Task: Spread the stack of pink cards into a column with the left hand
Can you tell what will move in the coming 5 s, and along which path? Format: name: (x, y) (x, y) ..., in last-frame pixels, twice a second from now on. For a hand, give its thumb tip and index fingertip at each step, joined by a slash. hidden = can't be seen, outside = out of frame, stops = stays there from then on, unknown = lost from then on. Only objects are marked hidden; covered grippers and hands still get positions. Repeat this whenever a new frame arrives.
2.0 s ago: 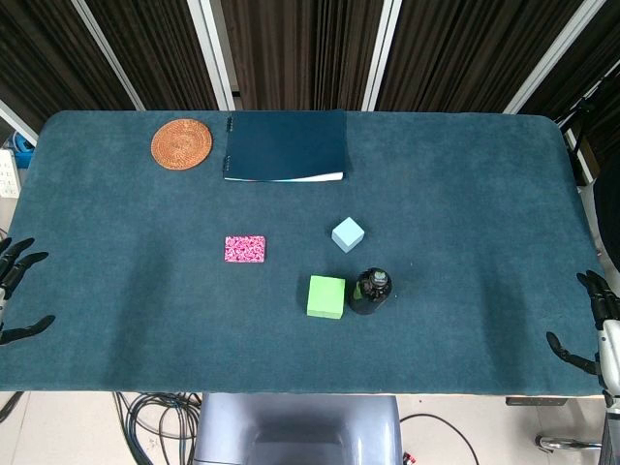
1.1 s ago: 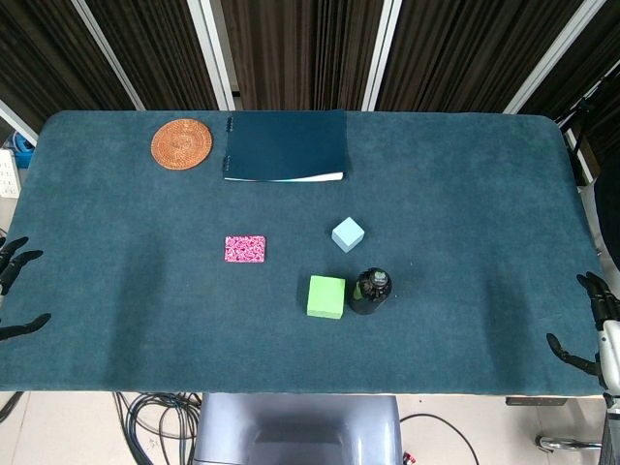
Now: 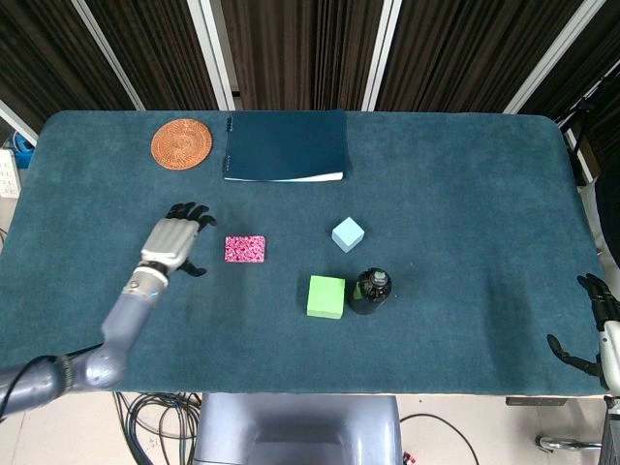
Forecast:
pink patterned card: (245, 249) (245, 249) (245, 249) (245, 249) (245, 249) (244, 248) (242, 246) (238, 249) (225, 270) (215, 293) (224, 302)
left robot hand: (205, 271)/(215, 224) (239, 266)/(247, 226) (241, 265)/(245, 233) (240, 265)/(243, 234) (241, 264)/(244, 235) (242, 264)/(245, 234) (241, 263)/(244, 233) (237, 266)/(240, 236) (221, 289)/(226, 256) (209, 312)/(215, 278) (220, 321)/(224, 289)

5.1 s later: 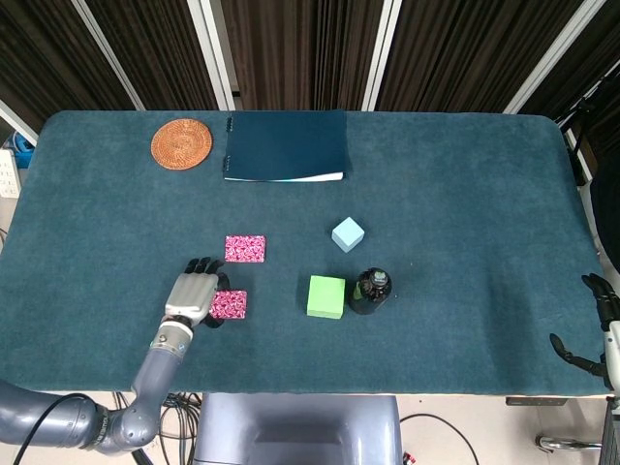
pink patterned card: (226, 304) (242, 303) (248, 303) stops
left robot hand: (222, 323)/(226, 291) (238, 320)/(242, 288) (242, 320)/(247, 287) (239, 317)/(246, 283) (238, 296)/(244, 260) (240, 268)/(243, 231) (247, 267)/(249, 233) (251, 267)/(253, 235) (249, 266)/(250, 235) stops

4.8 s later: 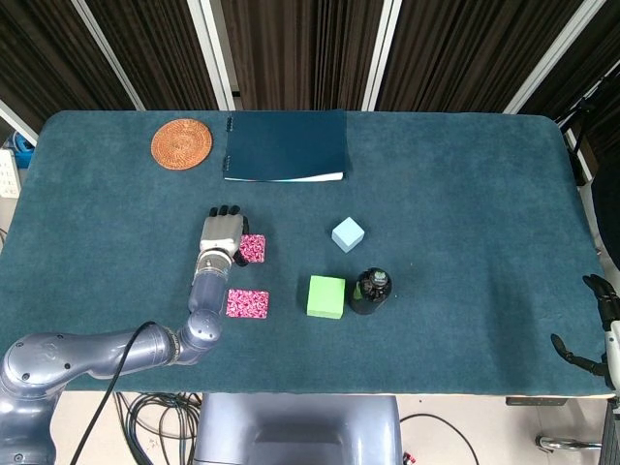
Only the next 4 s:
pink patterned card: (244, 248) (243, 247) (241, 245) (240, 240) (242, 228) (249, 220) stops
left robot hand: (246, 264)/(246, 234) (245, 263)/(245, 233) (242, 262)/(243, 232) (240, 257)/(242, 227) (243, 244)/(245, 215) (251, 234)/(253, 206) (255, 231)/(258, 189) (251, 224)/(256, 175) (170, 252)/(179, 193)

